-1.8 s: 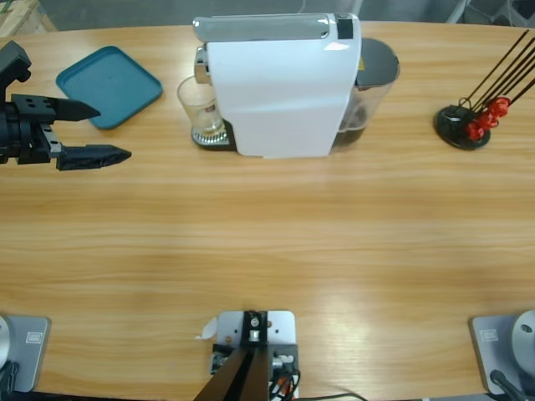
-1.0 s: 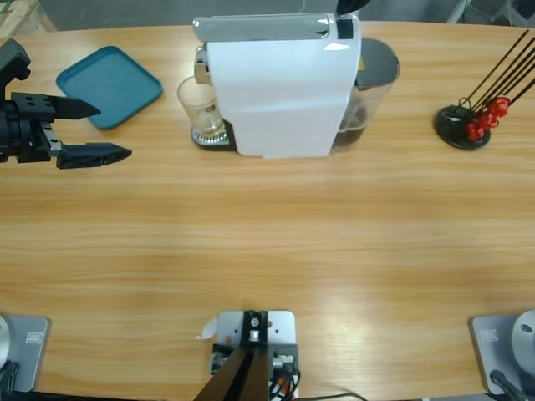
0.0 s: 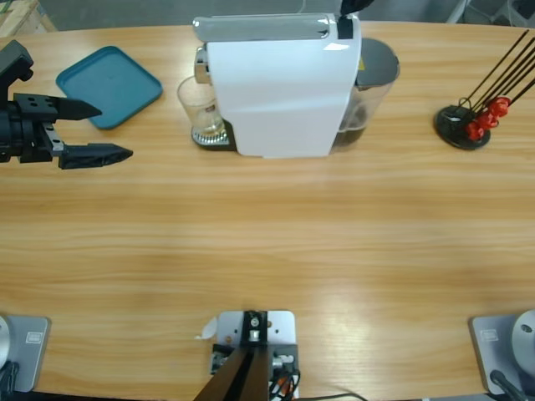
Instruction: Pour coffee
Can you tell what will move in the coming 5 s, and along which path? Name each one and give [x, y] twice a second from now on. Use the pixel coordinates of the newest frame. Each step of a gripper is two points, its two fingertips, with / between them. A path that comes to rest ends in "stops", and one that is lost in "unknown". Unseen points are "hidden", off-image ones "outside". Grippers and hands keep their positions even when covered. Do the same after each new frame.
robot's left gripper: [80, 109]/[108, 152] [84, 108]/[111, 150] [84, 108]/[111, 150] [95, 116]/[119, 157] [100, 117]/[122, 160] [102, 118]/[123, 163] [105, 118]/[126, 164] [111, 116]/[130, 162] [106, 89]/[129, 140] [100, 88]/[124, 136] [106, 96]/[127, 146]
robot's right gripper: [359, 2]/[359, 2] [358, 6]/[358, 6] outside [413, 38]/outside [413, 122]/[446, 66] [422, 163]/[451, 104] [428, 165]/[457, 106] [432, 174]/[461, 114] [437, 175]/[465, 114] [437, 184]/[465, 123] [459, 193]/[484, 129]

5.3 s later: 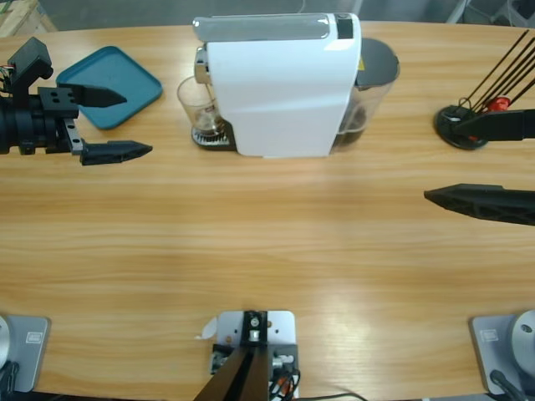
robot's right gripper: [460, 193]/[486, 129] [460, 193]/[486, 129] [460, 192]/[486, 128] [459, 188]/[485, 125] [459, 188]/[485, 124] [458, 188]/[485, 124] [458, 187]/[485, 124] [458, 187]/[485, 124] [458, 188]/[485, 124] [455, 196]/[481, 133] [441, 196]/[468, 135]

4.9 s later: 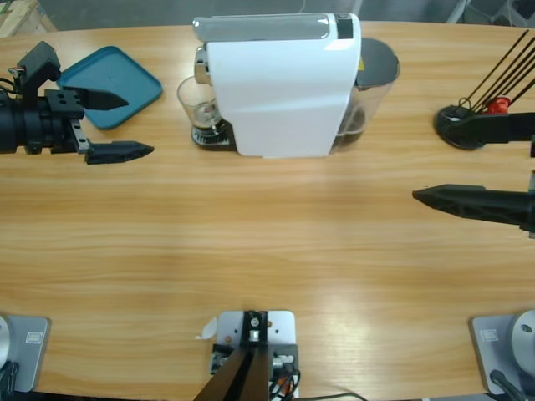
clear glass cup: [201, 107] [201, 107] [201, 107] [201, 107] [201, 107] [201, 107] [201, 107] [200, 108] [199, 108] [186, 107] [110, 66]
robot's left gripper: [108, 100]/[130, 147] [130, 81]/[151, 125] [154, 62]/[172, 108] [170, 62]/[186, 105] [180, 67]/[194, 109] [184, 71]/[196, 108] [191, 93]/[191, 94] [191, 93]/[191, 93] [189, 95]/[189, 95] [172, 95]/[172, 95] [91, 55]/[91, 55]
robot's right gripper: [446, 192]/[474, 131] [428, 191]/[457, 132] [411, 190]/[440, 134] [398, 187]/[428, 134] [391, 187]/[421, 136] [390, 188]/[419, 137] [390, 189]/[419, 138] [389, 192]/[418, 141] [389, 194]/[418, 143] [389, 194]/[418, 143] [385, 190]/[413, 139]

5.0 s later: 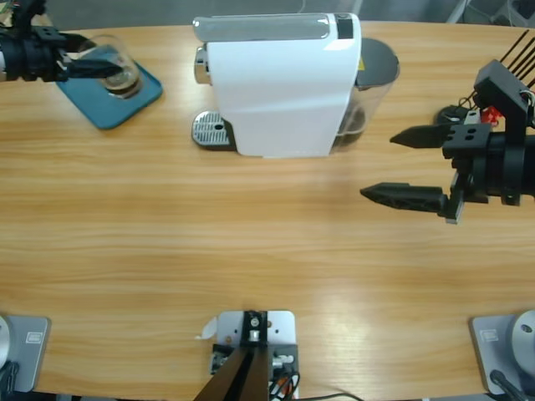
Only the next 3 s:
clear glass cup: [110, 66] [82, 59] [89, 65] [93, 69] stops
robot's left gripper: [91, 55]/[91, 55] [64, 49]/[64, 49] [76, 57]/[76, 57] [60, 50]/[96, 65] [58, 49]/[95, 64] outside/[14, 49] outside
robot's right gripper: [385, 190]/[413, 139] [370, 185]/[398, 137] [361, 186]/[389, 140] [361, 186]/[389, 140] [360, 186]/[388, 141] [399, 188]/[433, 144] [500, 214]/outside

